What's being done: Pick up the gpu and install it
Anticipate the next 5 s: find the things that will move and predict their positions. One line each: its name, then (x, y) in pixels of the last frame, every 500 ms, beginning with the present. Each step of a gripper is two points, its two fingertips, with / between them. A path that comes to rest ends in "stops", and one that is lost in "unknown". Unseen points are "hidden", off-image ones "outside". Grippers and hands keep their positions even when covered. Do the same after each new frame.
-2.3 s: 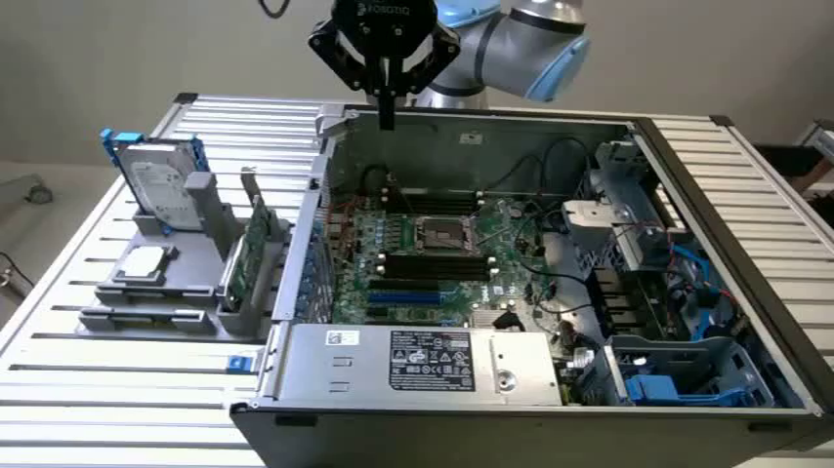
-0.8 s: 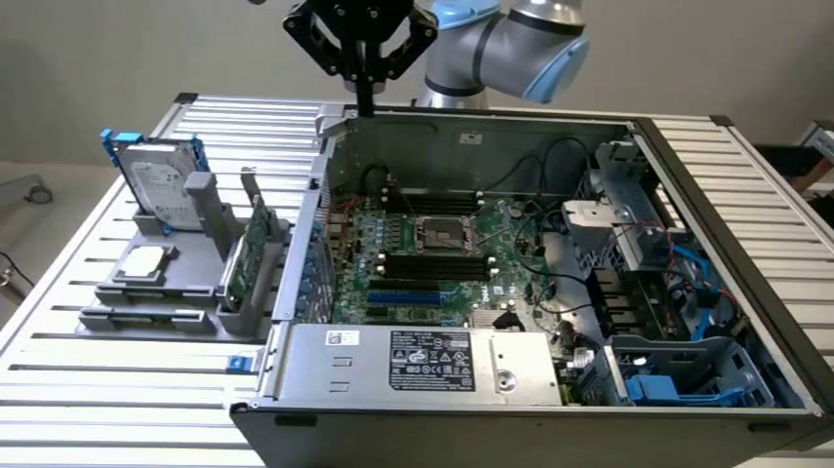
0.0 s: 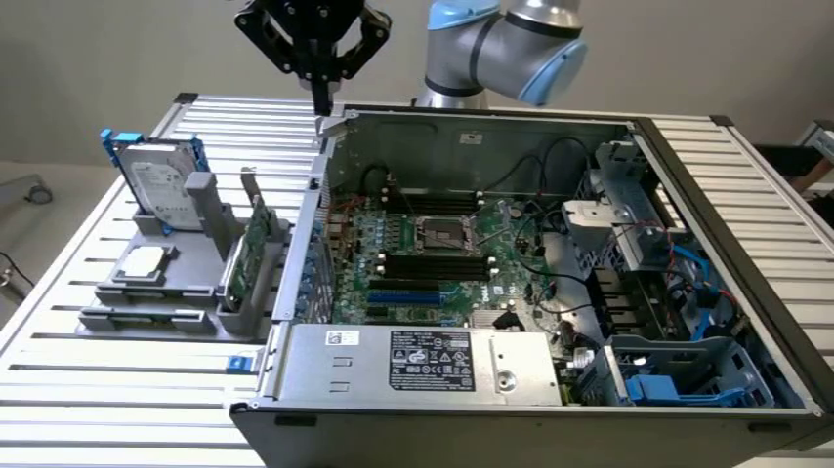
gripper: (324, 110)/(323, 110) (300, 113)/(300, 113) (277, 117)/(277, 117) (255, 122)/(254, 122) (234, 129)/(233, 129) (223, 137)/(222, 137) (223, 137)/(222, 136) (223, 137)/(222, 136) (223, 137)/(222, 136) (233, 138)/(211, 135) (241, 143)/(203, 139)

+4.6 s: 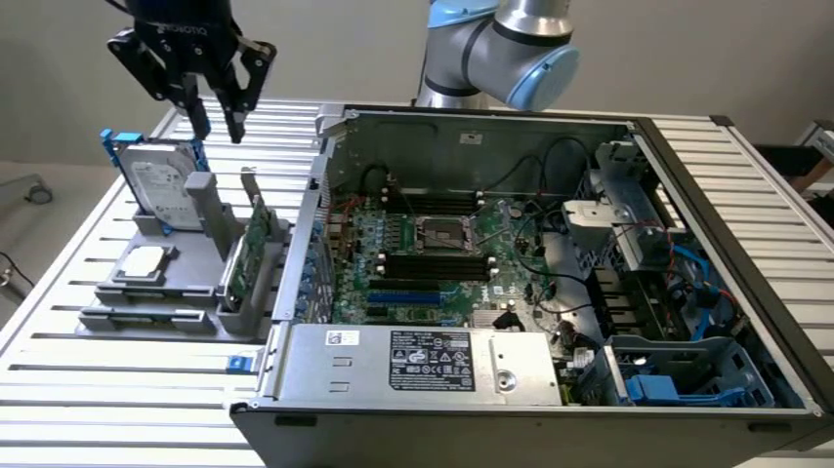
gripper: (235, 138)/(208, 135) (241, 145)/(203, 141) (239, 155)/(202, 151) (239, 167)/(201, 163) (238, 178)/(201, 175) (239, 185)/(201, 182) (240, 190)/(202, 188) (239, 196)/(202, 195) (237, 203)/(200, 202) (236, 209)/(199, 208) (236, 215)/(200, 214)

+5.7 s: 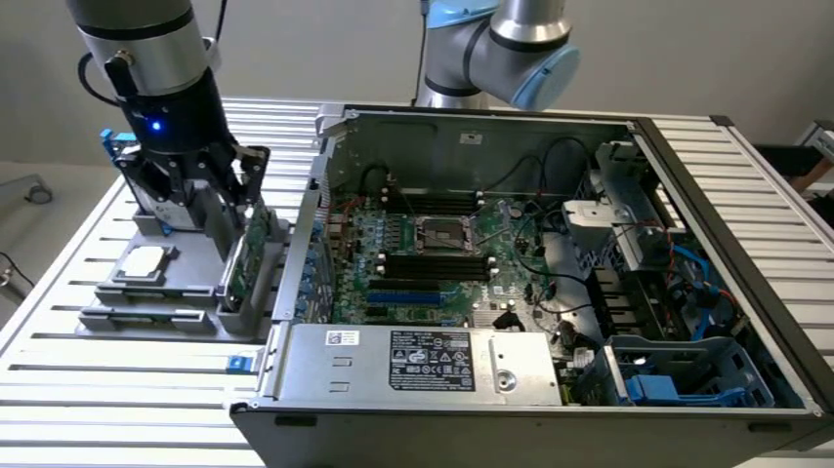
gripper: (240, 224)/(204, 224) (242, 230)/(207, 229) (244, 235)/(209, 235) (246, 240)/(212, 240) (250, 245)/(216, 245) (254, 247)/(221, 247) stops

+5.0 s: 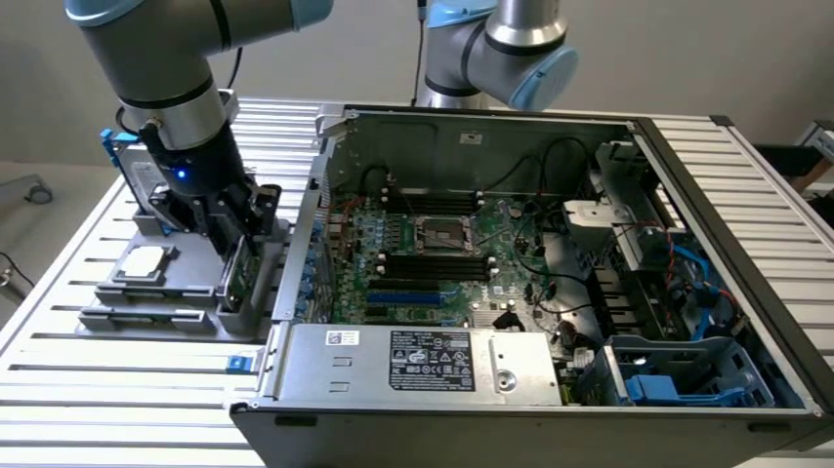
green graphics card: (246, 254) (246, 255) (245, 256) (243, 254) (241, 251) (239, 247) (237, 244) (233, 236) (229, 225) (229, 214) (233, 201)
gripper: (256, 251)/(225, 250) (255, 251)/(227, 250) (248, 251)/(234, 251) (248, 251)/(234, 251) (248, 250)/(234, 250) (246, 243)/(231, 243) (242, 233)/(228, 233) (238, 220)/(223, 220) (235, 206)/(219, 205) (237, 192)/(221, 192) (240, 180)/(224, 179)

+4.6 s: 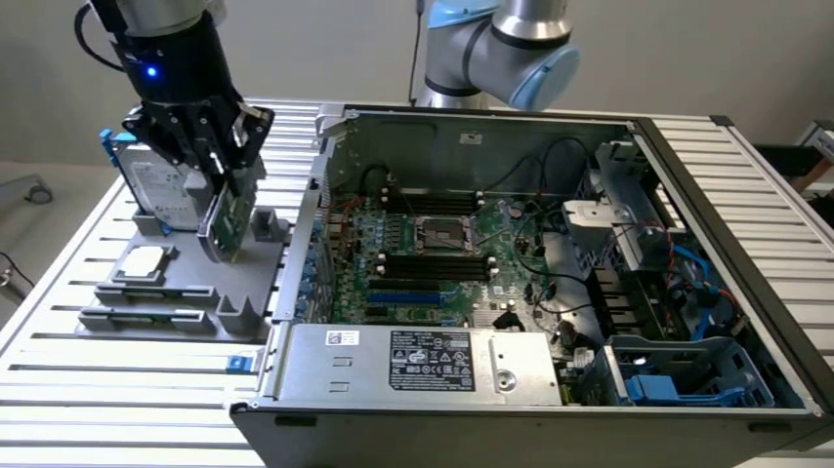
green graphics card: (229, 212) (233, 199) (241, 189) (254, 183) (266, 177) (279, 171) (292, 165) (310, 166) (334, 166) (361, 166) (389, 171)
gripper: (237, 190)/(221, 189) (241, 177)/(224, 176) (245, 165)/(228, 164) (253, 152)/(235, 150) (264, 138)/(246, 137) (282, 134)/(263, 132) (305, 135)/(286, 133) (328, 136)/(310, 135) (352, 137)/(334, 135) (377, 139)/(358, 137) (401, 141)/(383, 139)

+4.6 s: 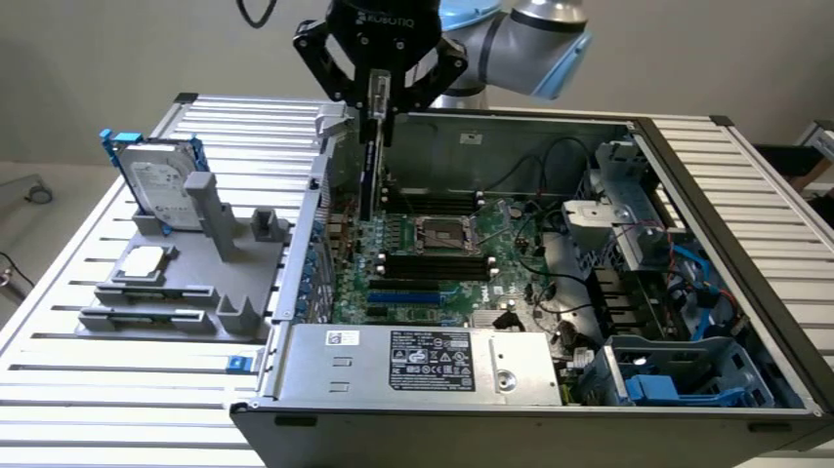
green graphics card: (371, 168) (394, 171) (421, 177) (446, 182) (447, 183) (447, 183) (447, 183) (447, 183) (448, 184) (449, 186) (453, 189)
gripper: (382, 139)/(363, 137) (406, 142)/(388, 140) (430, 147)/(412, 145) (452, 153)/(434, 152) (455, 156)/(438, 154) (455, 156)/(438, 154) (455, 156)/(438, 154) (455, 156)/(438, 154) (455, 156)/(438, 154) (456, 159)/(439, 157) (457, 161)/(440, 160)

